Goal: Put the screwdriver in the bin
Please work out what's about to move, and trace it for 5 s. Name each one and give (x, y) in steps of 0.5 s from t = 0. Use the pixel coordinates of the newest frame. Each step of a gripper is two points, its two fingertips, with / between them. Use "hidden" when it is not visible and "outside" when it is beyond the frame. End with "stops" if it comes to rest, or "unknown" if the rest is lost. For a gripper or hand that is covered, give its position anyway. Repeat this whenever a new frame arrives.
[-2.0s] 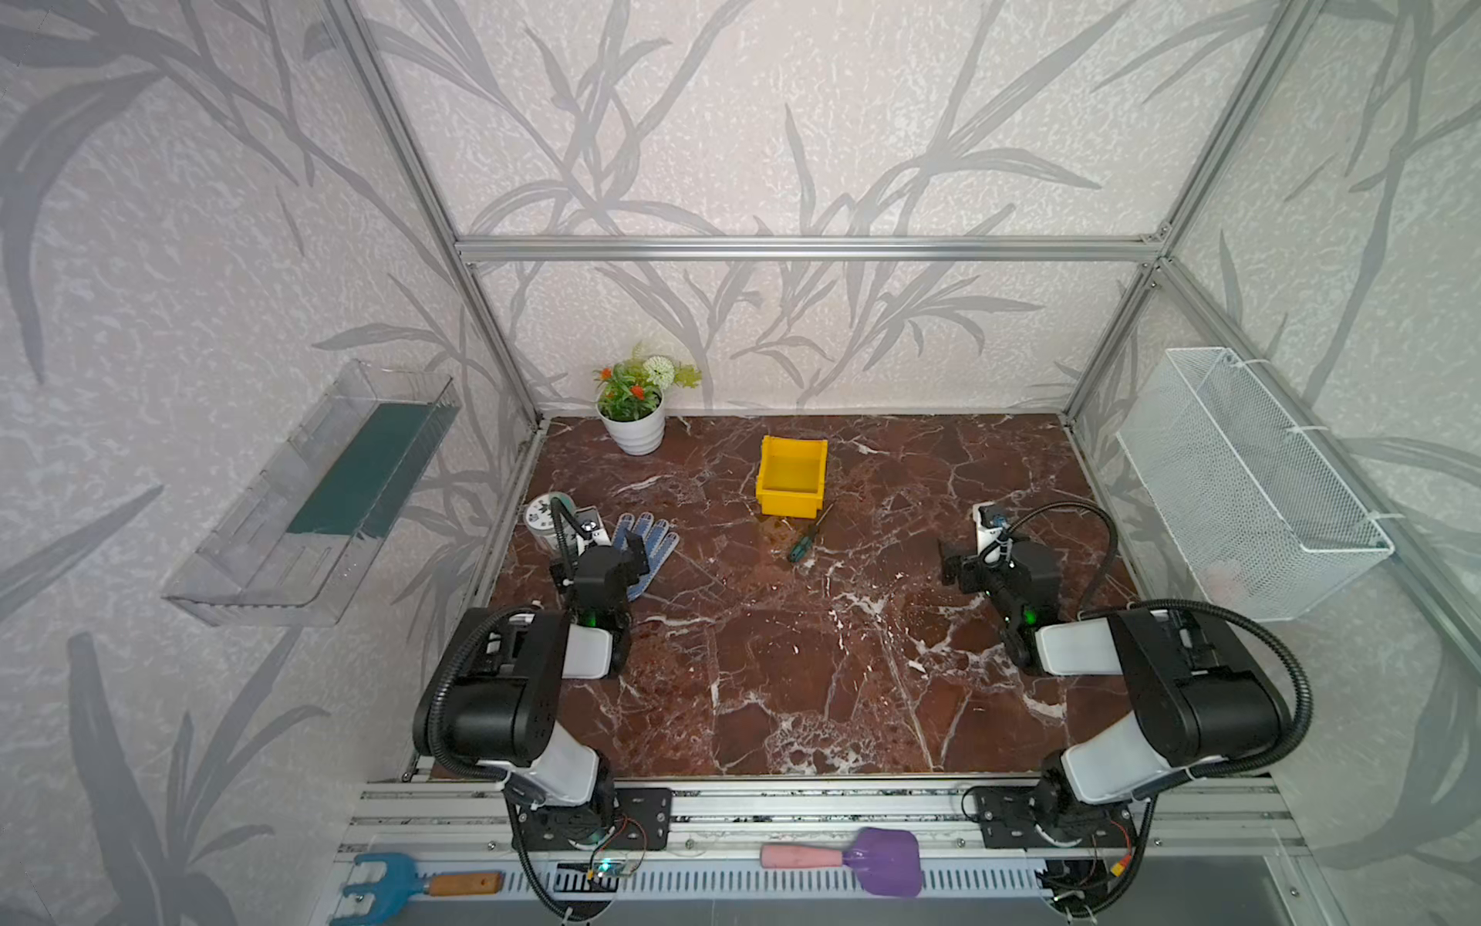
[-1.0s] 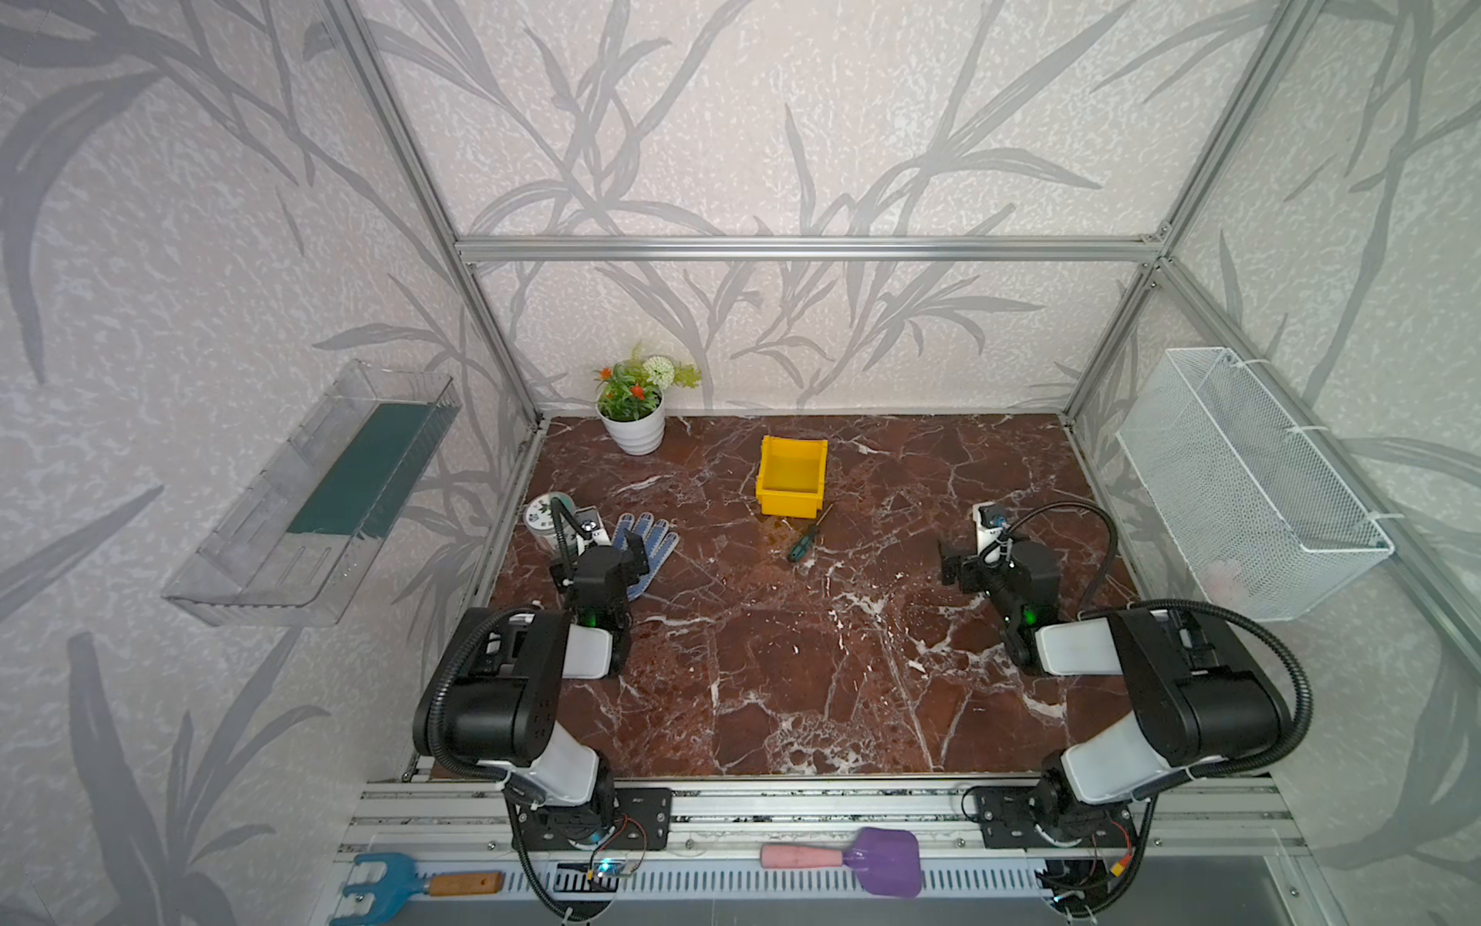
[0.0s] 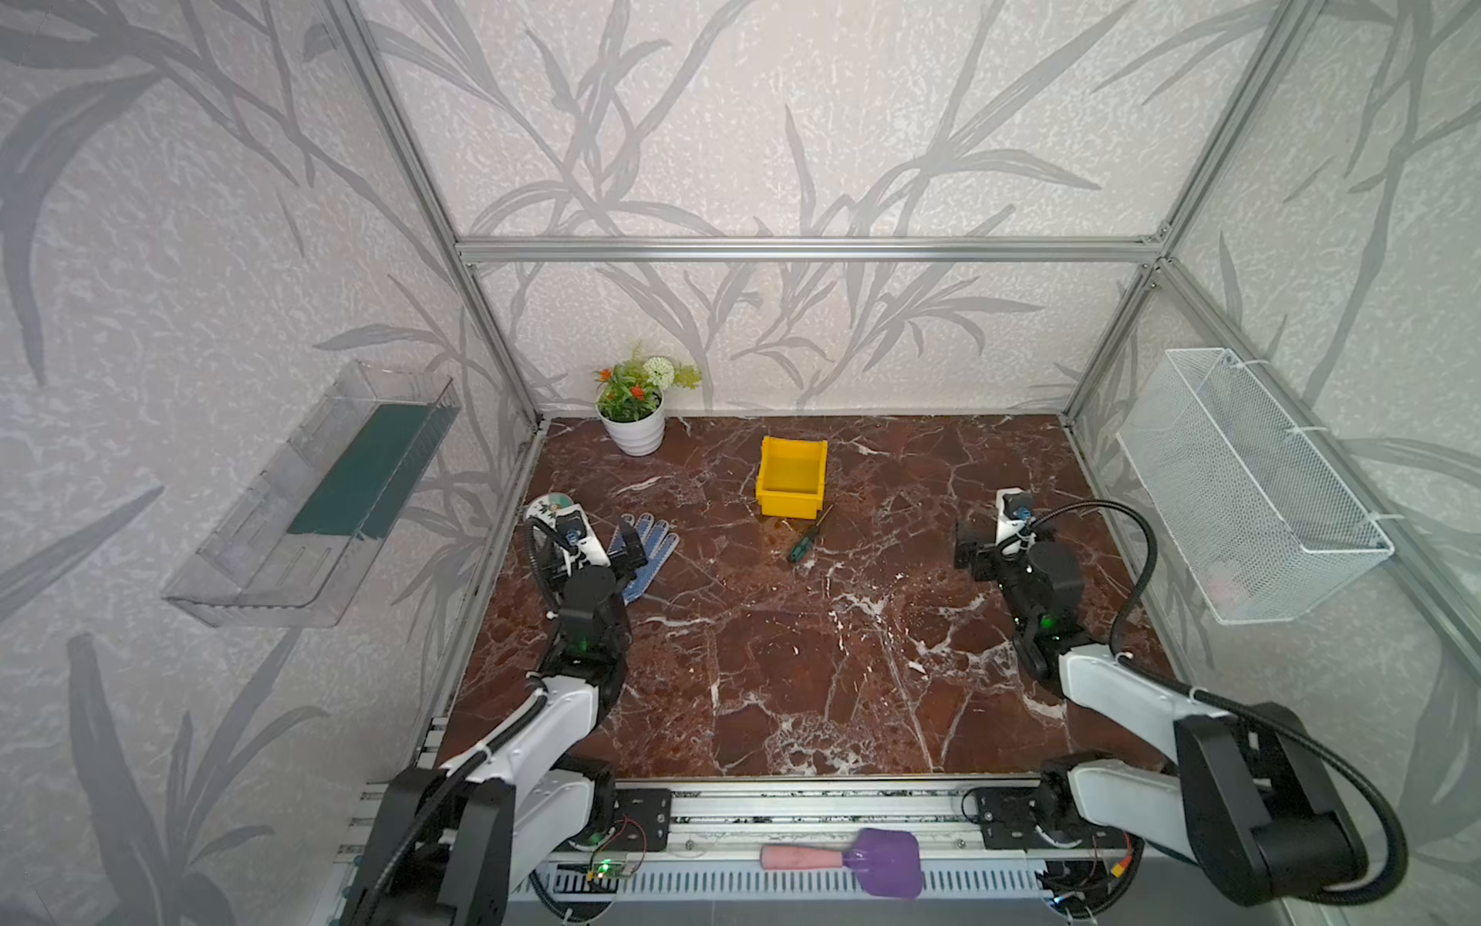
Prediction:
yellow plastic bin: (791, 475) (791, 475) (791, 475) (791, 456) (791, 456) (791, 456) (791, 456) (873, 472) (893, 539) stops
left gripper: (553, 556)/(634, 537) (701, 530)/(727, 519) (738, 563)/(757, 544) (740, 561)/(756, 540) (751, 545)/(768, 526) (756, 544)/(773, 526) (752, 540)/(769, 521) (763, 542)/(778, 523) (787, 551)/(796, 530) (767, 545)/(781, 526) (710, 532)/(734, 527)
right gripper: (958, 563)/(963, 532) (956, 519)/(960, 488) (803, 507)/(803, 482) (797, 506)/(800, 483) (800, 466)/(811, 458) (803, 469)/(817, 465) (807, 468)/(821, 465) (896, 485)/(908, 485) (916, 551)/(928, 551) (902, 530)/(916, 525) (791, 556)/(812, 545)

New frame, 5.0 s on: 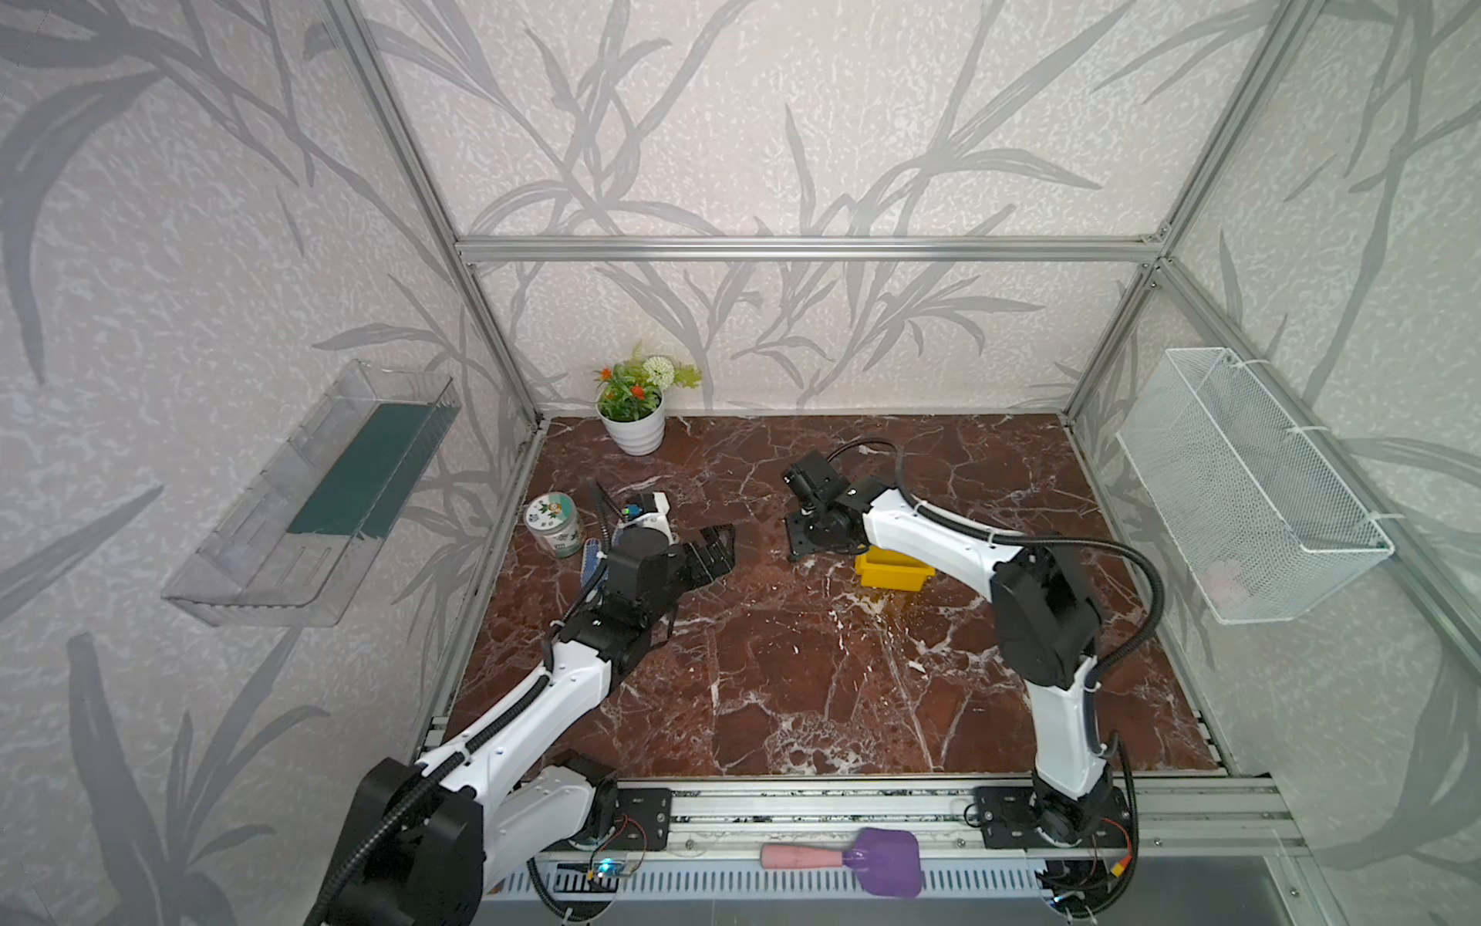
green-handled screwdriver: (808, 537) hidden hidden hidden hidden hidden hidden (896, 556) stops
left gripper: (710, 532)/(734, 528) (710, 530)/(734, 523) (710, 530)/(736, 525) (747, 528)/(773, 524) (766, 530)/(790, 525) (768, 530)/(791, 526) (765, 530)/(788, 527) (748, 520)/(770, 516) (703, 507)/(724, 494) (621, 540)/(668, 517) (544, 580)/(623, 550)
right gripper: (791, 556)/(812, 544) (785, 558)/(810, 555) (790, 558)/(808, 554) (867, 530)/(880, 527) (890, 549)/(902, 545) (895, 561)/(906, 557) (894, 564)/(910, 561) (904, 549)/(922, 545) (948, 527)/(956, 506) (969, 551)/(974, 521) (973, 584)/(977, 554)

